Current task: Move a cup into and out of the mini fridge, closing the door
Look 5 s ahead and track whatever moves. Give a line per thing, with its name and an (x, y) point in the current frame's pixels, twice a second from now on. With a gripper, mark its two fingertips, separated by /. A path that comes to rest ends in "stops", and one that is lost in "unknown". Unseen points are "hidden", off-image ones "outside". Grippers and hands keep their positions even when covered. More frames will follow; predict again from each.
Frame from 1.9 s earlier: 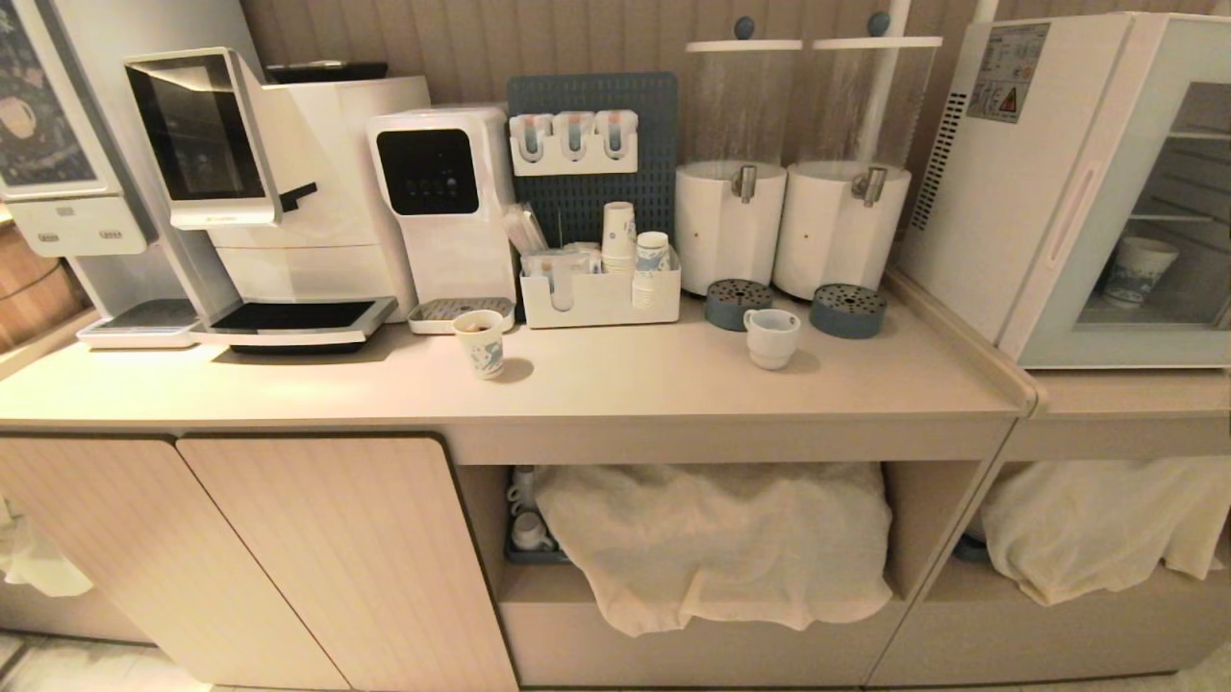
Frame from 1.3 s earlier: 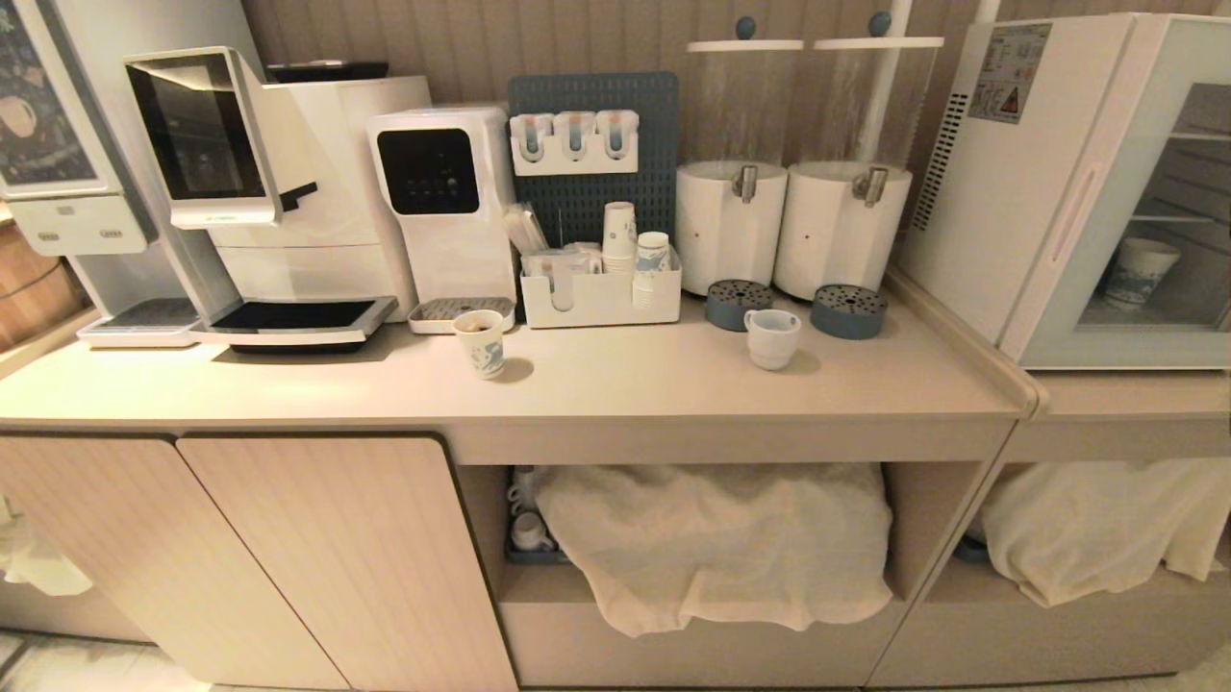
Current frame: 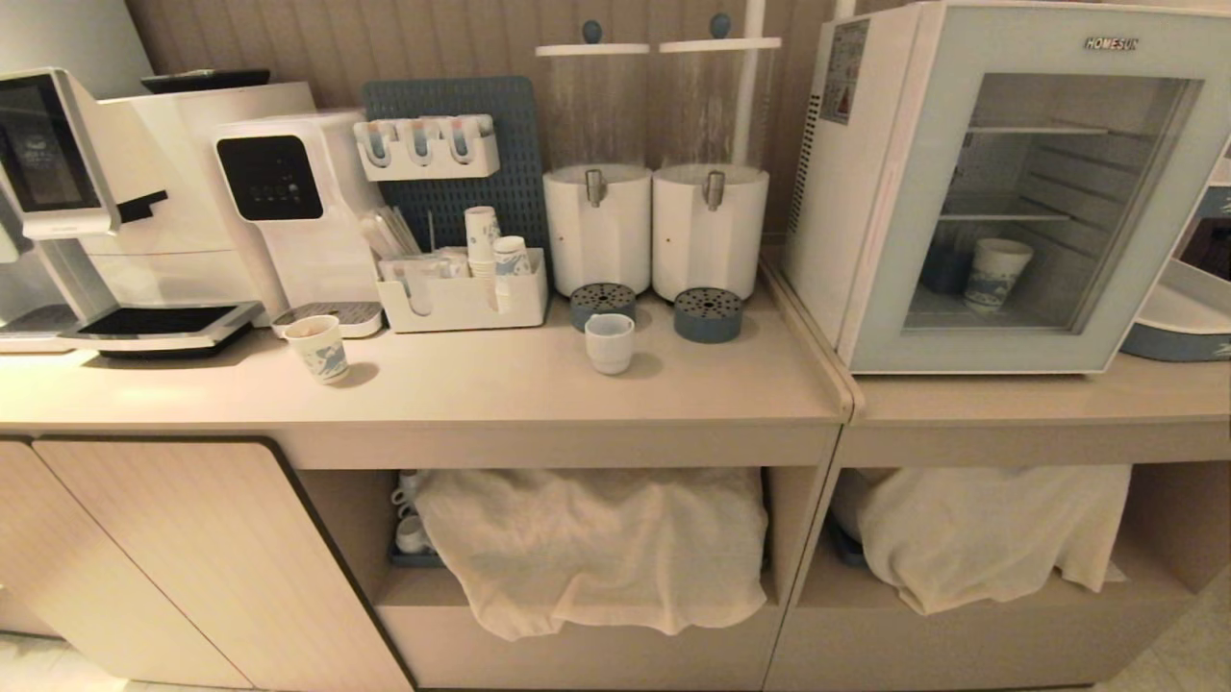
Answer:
mini fridge glass door: (1039, 200) (964, 199) (889, 198) (807, 198) (741, 198) (709, 198) (708, 198) (715, 204) (727, 213) (732, 217) (736, 221)

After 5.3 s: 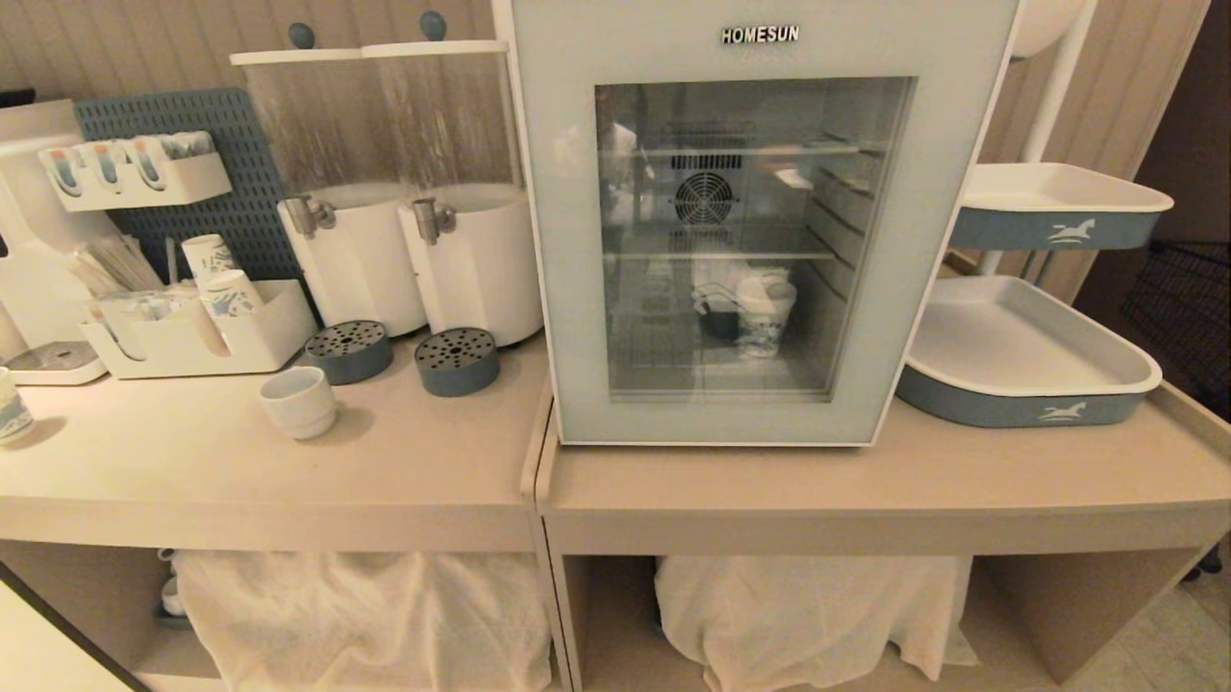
robot's left gripper: outside outside (178, 49)/(179, 47) (316, 205)/(311, 210) (410, 241)/(387, 266) (461, 262)/(442, 298) (499, 287)/(481, 329) (536, 293)/(522, 343) (538, 294)/(534, 346) (539, 284)/(536, 336) (553, 282)/(552, 334)

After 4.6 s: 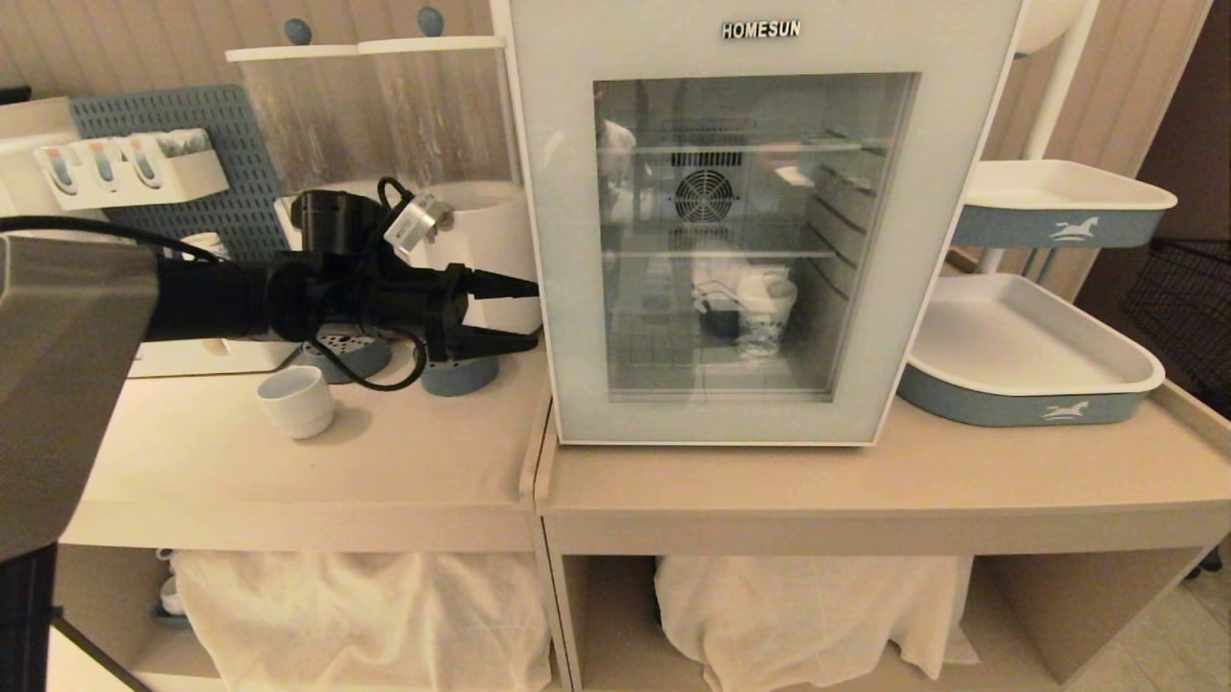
mini fridge glass door: (739, 223) (740, 223) (743, 224) (747, 227) (753, 234) (775, 259) (846, 304) (991, 347) (1046, 359) stops
robot's left gripper: (540, 283)/(536, 335) (557, 284)/(556, 335) (565, 291)/(563, 340) (560, 287)/(552, 338) (557, 295)/(545, 352) (557, 315)/(531, 394) (681, 405)/(635, 599) (840, 624)/outside outside (586, 420)/(621, 597) (365, 292)/(413, 322)

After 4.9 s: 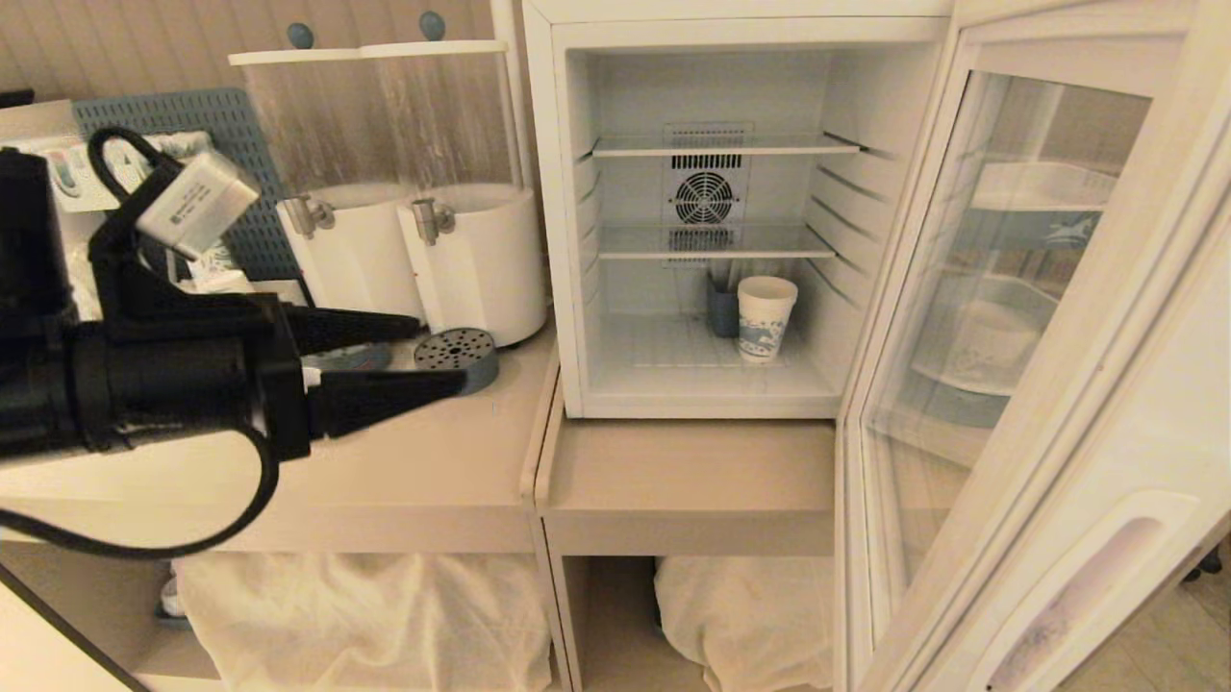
mini fridge glass door: (1046, 359) (1046, 359) (1046, 359) (1046, 359) (1046, 359) (1046, 359) (1046, 359) (967, 296) (878, 262) (866, 256) (893, 256)
robot's left gripper: (411, 315)/(460, 367) (309, 279)/(312, 280) (132, 323)/(136, 324) outside outside outside stops

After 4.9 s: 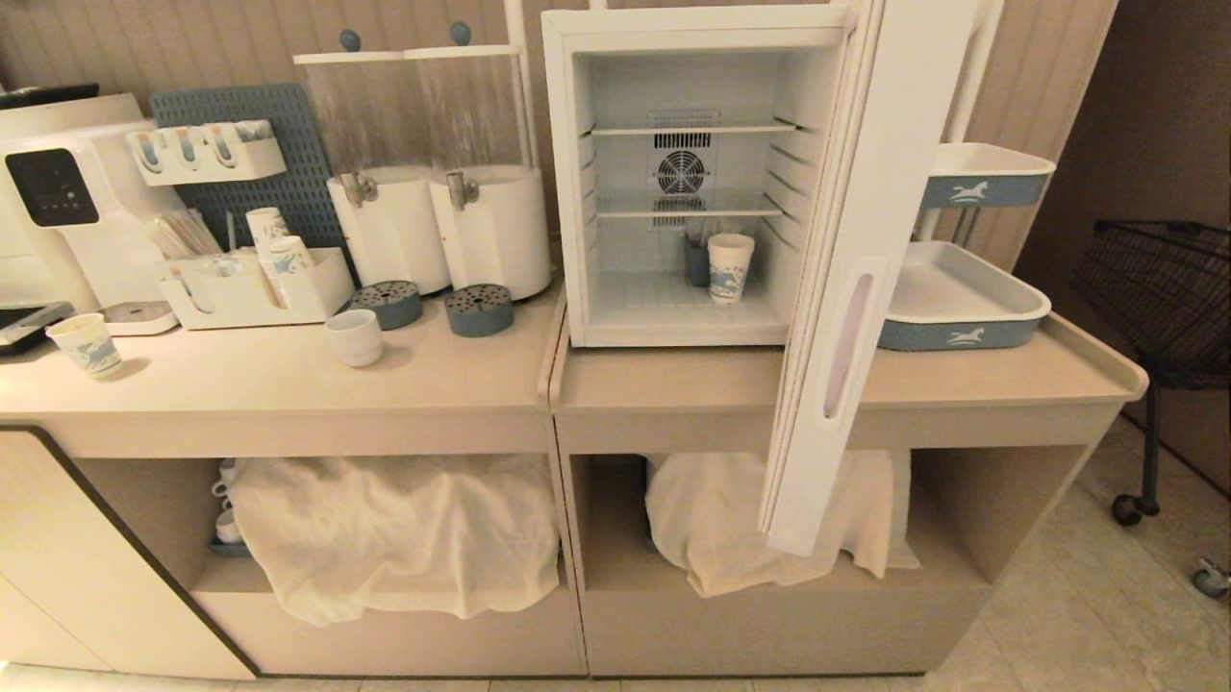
mini fridge glass door: (862, 256) (981, 256) (1063, 258) (1134, 261) (1179, 268) (1200, 286) (1218, 315) (1222, 336) (1223, 359) hidden hidden

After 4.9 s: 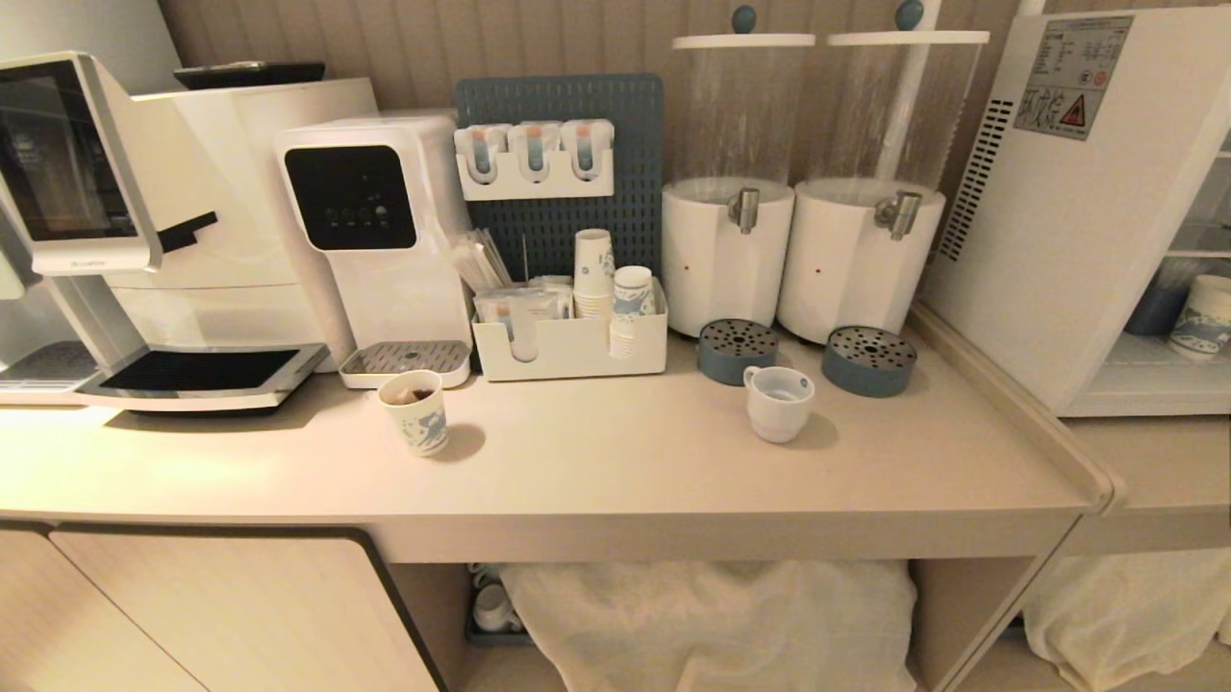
robot's right gripper: outside outside outside (1212, 393)/(1215, 393) (1017, 442)/(1017, 441) (898, 440)/(899, 439) (852, 463)/(853, 462) (835, 463)/(836, 462) (835, 464)/(836, 463) (833, 462)/(837, 458) (821, 465)/(847, 447)

